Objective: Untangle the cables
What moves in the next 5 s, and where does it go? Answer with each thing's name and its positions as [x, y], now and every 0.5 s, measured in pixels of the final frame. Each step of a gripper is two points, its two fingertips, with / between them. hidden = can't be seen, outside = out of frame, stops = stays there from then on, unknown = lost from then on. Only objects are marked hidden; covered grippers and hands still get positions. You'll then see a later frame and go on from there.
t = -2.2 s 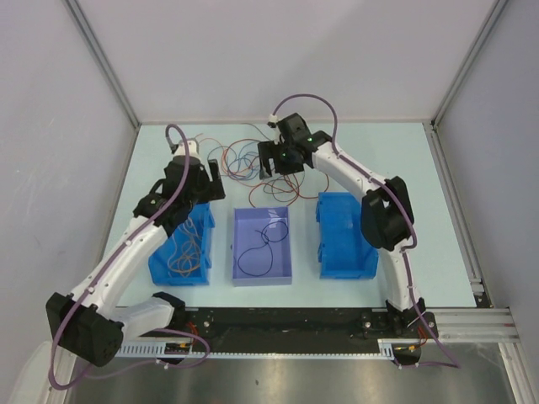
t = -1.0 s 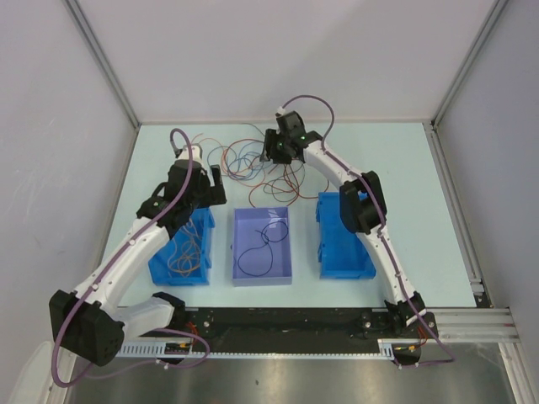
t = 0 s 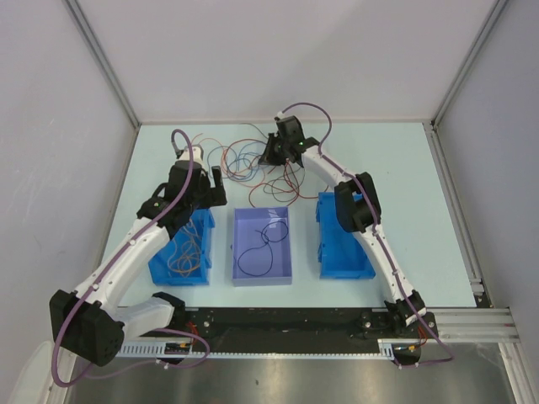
dark blue cable: [244, 164] [245, 145] [255, 165] [255, 129] [249, 114] [244, 113] [249, 130] [263, 159] [267, 201] [264, 215] [258, 235]
light blue cable: [238, 164] [244, 154] [258, 171] [271, 172] [273, 176] [273, 179] [272, 177] [273, 179] stops
salmon orange cable: [230, 161] [231, 158] [240, 171] [242, 171] [244, 174] stops
robot's left gripper: [196, 195]/[223, 192] [196, 195]/[223, 192] [197, 194]/[224, 191] [205, 193]/[231, 190] [207, 193]/[233, 189] [195, 182]/[222, 178] [190, 192]/[217, 189] stops
robot's right gripper: [260, 162]/[260, 162] [245, 110]/[245, 110] [260, 129]/[260, 129] [256, 95]/[256, 95] [263, 53]/[263, 53] [254, 86]/[254, 86] [259, 95]/[259, 95] [275, 133]/[275, 133] [274, 158]/[274, 158] [272, 175]/[272, 175] [262, 215]/[262, 215]

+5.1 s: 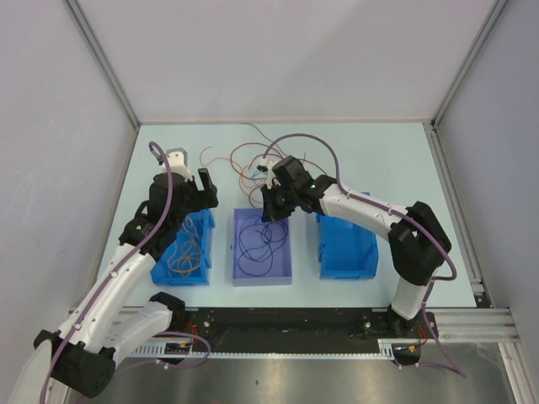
light blue cable: [275, 181] [275, 181] [275, 181] [275, 181] [275, 181] [275, 181] [275, 181] [275, 181] [273, 180] [257, 166] [238, 153]
robot's left gripper: [186, 191]/[214, 188] [186, 191]/[214, 188] [191, 193]/[220, 190] [190, 193]/[220, 190] [188, 195]/[218, 192] [185, 195]/[215, 191] [183, 195]/[213, 190] [183, 195]/[213, 190] [183, 195]/[213, 191] [187, 191]/[217, 188] [202, 176]/[230, 177]
robot's right gripper: [263, 220]/[263, 220] [264, 228]/[269, 226] [258, 176]/[281, 169] [291, 153]/[313, 156] [293, 145]/[313, 149] [281, 161]/[298, 164] [267, 151]/[284, 155] [269, 156]/[287, 160] [273, 164]/[273, 164] [238, 140]/[238, 140] [244, 130]/[244, 130]

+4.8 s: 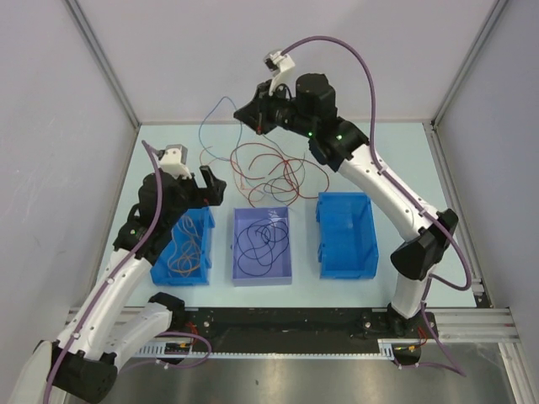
light blue cable: [226, 140] [255, 171] [272, 173] [275, 173] [276, 172] [276, 171] [275, 169] [267, 145] [259, 99] [266, 162] [253, 183]
robot's left gripper: [195, 183]/[224, 182] [213, 167]/[238, 167] [249, 162]/[272, 165] [258, 153]/[280, 157] [269, 174]/[280, 177] [260, 167]/[282, 173] [262, 160]/[280, 165] [265, 156]/[265, 156] [240, 76]/[240, 76] [245, 134]/[245, 134] [235, 166]/[235, 166]
robot's right gripper: [236, 114]/[236, 114] [247, 141]/[247, 141] [264, 133]/[264, 133] [269, 129]/[269, 129] [280, 127]/[280, 127] [283, 126]/[283, 126] [282, 126]/[282, 126] [276, 124]/[292, 129] [283, 125]/[306, 131] [293, 125]/[317, 132] [293, 126]/[317, 133]

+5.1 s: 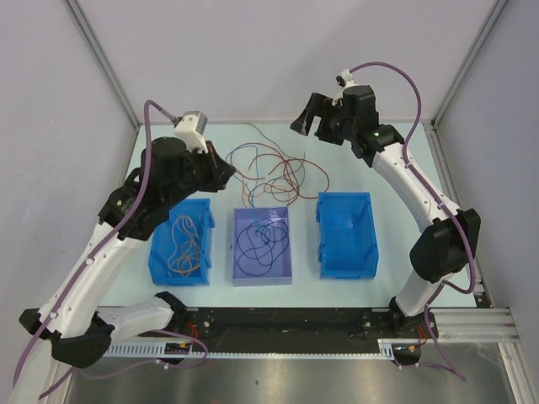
light blue cable: [251, 185] [252, 211] [258, 230] [264, 238] stops
robot's left gripper: [234, 168]/[234, 168] [239, 194]/[239, 194] [248, 208]/[248, 208] [257, 232]/[257, 232] [249, 235]/[251, 236] [240, 228]/[240, 228] [234, 214]/[234, 214] [238, 227]/[238, 227] [251, 240]/[259, 246] [247, 235]/[266, 248] [225, 217]/[250, 225]
robot's right gripper: [293, 126]/[317, 133] [293, 126]/[316, 133] [292, 126]/[316, 133] [290, 131]/[313, 137] [287, 134]/[310, 140] [285, 136]/[308, 142] stops

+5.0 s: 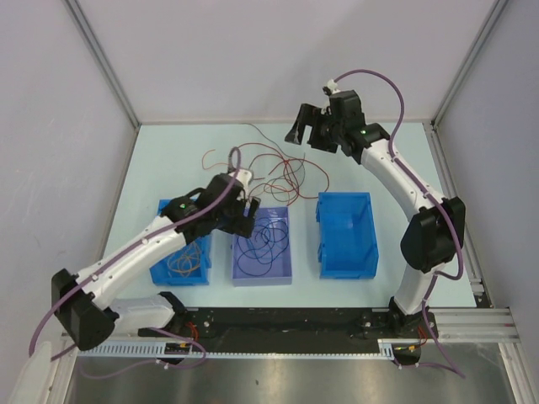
salmon orange cable: [243, 178] [243, 178] [243, 178] [243, 178] [243, 178] [243, 178] [243, 178] [245, 175] [249, 155] [254, 144] [256, 132]
robot's left gripper: [227, 218]/[252, 227] [210, 218]/[235, 221] [206, 215]/[231, 217] [206, 215]/[230, 217] [206, 215]/[230, 217] [206, 215]/[230, 217] [206, 215]/[230, 217] [206, 215]/[230, 217] [206, 214]/[230, 216] [206, 214]/[230, 216] [209, 211]/[232, 213]
robot's right gripper: [287, 139]/[310, 145] [272, 168]/[296, 169] [268, 185]/[289, 183] [276, 190]/[288, 189] [280, 185]/[280, 185] [274, 181]/[283, 179] [275, 187]/[284, 186] [279, 189]/[279, 189] [265, 147]/[265, 147] [271, 126]/[271, 126] [268, 133]/[268, 133]

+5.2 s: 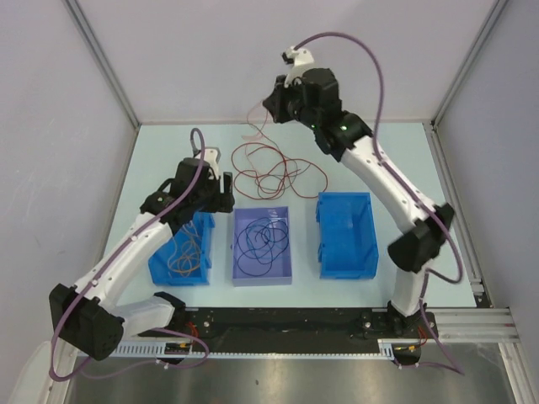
salmon orange cable: [257, 128] [250, 101] [270, 146] [275, 146] [288, 147] [320, 152] [346, 178] [342, 218] [340, 227] [340, 233] [340, 233]
robot's left gripper: [209, 199]/[233, 201] [208, 202]/[231, 204] [207, 203]/[231, 205] [213, 194]/[238, 196] [224, 188]/[248, 189] [221, 192]/[245, 193] [220, 194]/[244, 195] [219, 194]/[243, 195] [218, 195]/[243, 197] [218, 195]/[243, 197] [223, 198]/[247, 199]
robot's right gripper: [265, 102]/[265, 102] [281, 62]/[281, 62] [273, 98]/[273, 98] [278, 104]/[278, 104] [302, 97]/[302, 97] [344, 106]/[344, 106] [375, 140]/[375, 140] [356, 179]/[356, 179] [353, 199]/[359, 199] [346, 196]/[373, 198] [324, 193]/[347, 194]

